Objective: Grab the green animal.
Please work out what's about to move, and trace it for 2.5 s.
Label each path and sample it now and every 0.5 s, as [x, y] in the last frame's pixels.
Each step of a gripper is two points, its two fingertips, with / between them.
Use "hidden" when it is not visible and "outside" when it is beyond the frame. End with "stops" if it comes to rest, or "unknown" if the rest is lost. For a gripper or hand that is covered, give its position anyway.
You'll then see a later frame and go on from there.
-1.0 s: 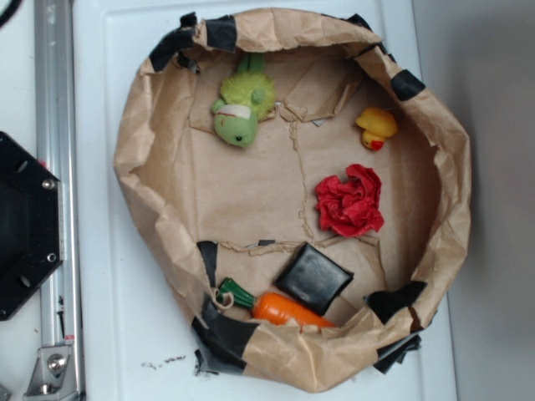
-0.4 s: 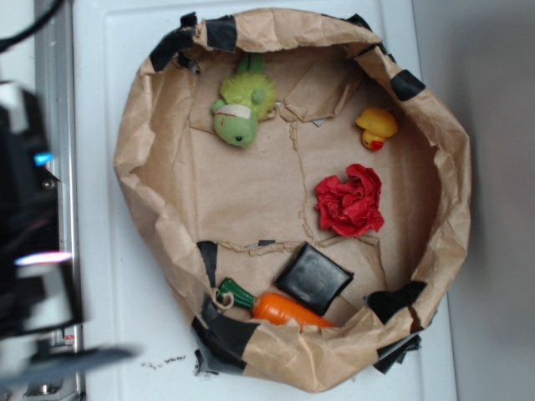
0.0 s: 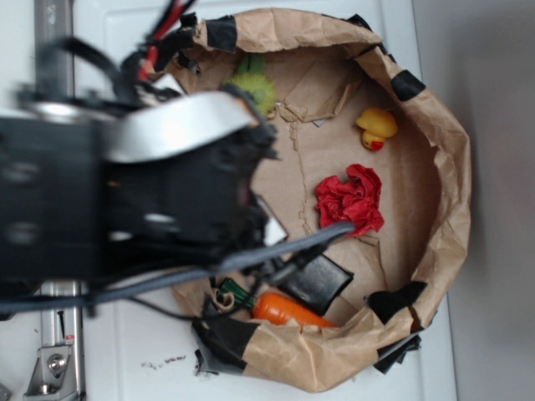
green plush animal: [243, 102] [243, 102] [245, 100] [247, 99] [248, 99] [293, 130]
yellow rubber duck: [376, 127] [375, 127] [365, 127] [356, 127] [355, 126] hidden
black robot gripper: [273, 229]/[171, 87] [278, 183]/[215, 76] [273, 155]/[235, 78] [267, 137]/[246, 82] [267, 137]/[248, 82] [314, 176]/[298, 109]

